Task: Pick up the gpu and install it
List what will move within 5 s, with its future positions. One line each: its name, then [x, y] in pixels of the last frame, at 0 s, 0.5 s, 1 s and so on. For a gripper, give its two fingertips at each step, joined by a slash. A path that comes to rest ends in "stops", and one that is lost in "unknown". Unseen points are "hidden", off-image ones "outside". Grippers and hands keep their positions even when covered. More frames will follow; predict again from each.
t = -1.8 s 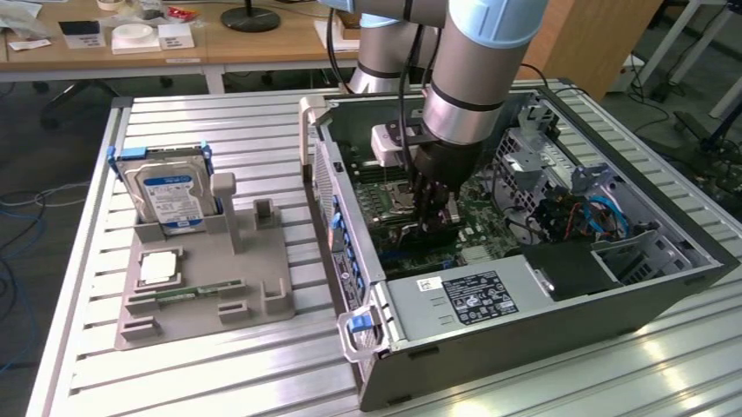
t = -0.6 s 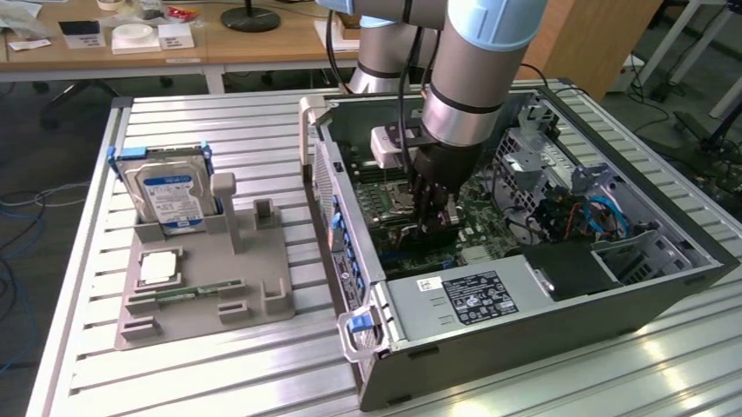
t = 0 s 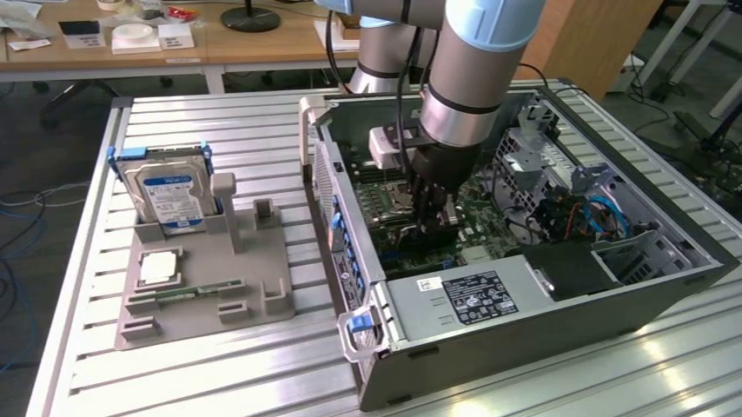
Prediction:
gripper: [416, 227]/[420, 236] [415, 227]/[419, 236] [415, 227]/[419, 236] [414, 225]/[420, 239] [412, 219]/[423, 243] [412, 216]/[424, 245] [414, 208]/[427, 237] [417, 197]/[430, 226] [420, 185]/[434, 215] [422, 177]/[437, 207] [422, 176]/[437, 206]

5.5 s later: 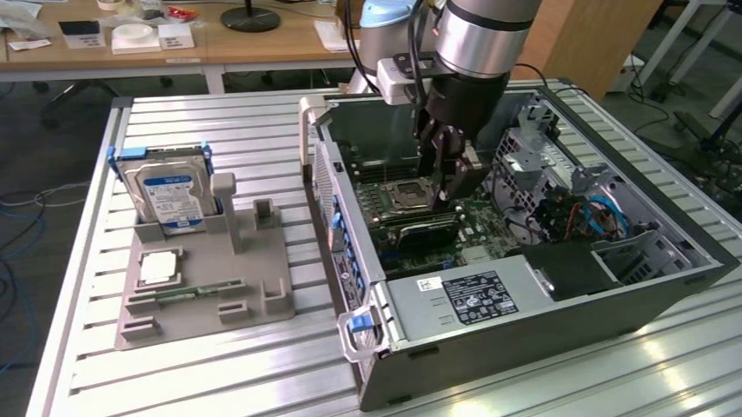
gripper: [422, 176]/[437, 206] [422, 176]/[437, 206] [423, 179]/[436, 204] [425, 185]/[433, 200] [428, 192]/[429, 194] [429, 192]/[429, 193] [429, 193]/[429, 193] [428, 196]/[428, 196] stops

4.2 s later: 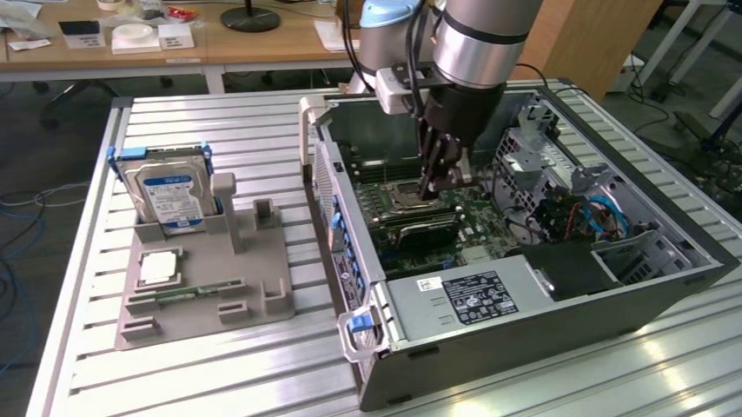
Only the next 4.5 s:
gripper: [427, 197]/[427, 197] [425, 198]/[425, 198] [424, 203]/[424, 203] [423, 207]/[423, 207] [423, 207]/[423, 208] [421, 211]/[422, 211] [420, 214]/[421, 215] stops

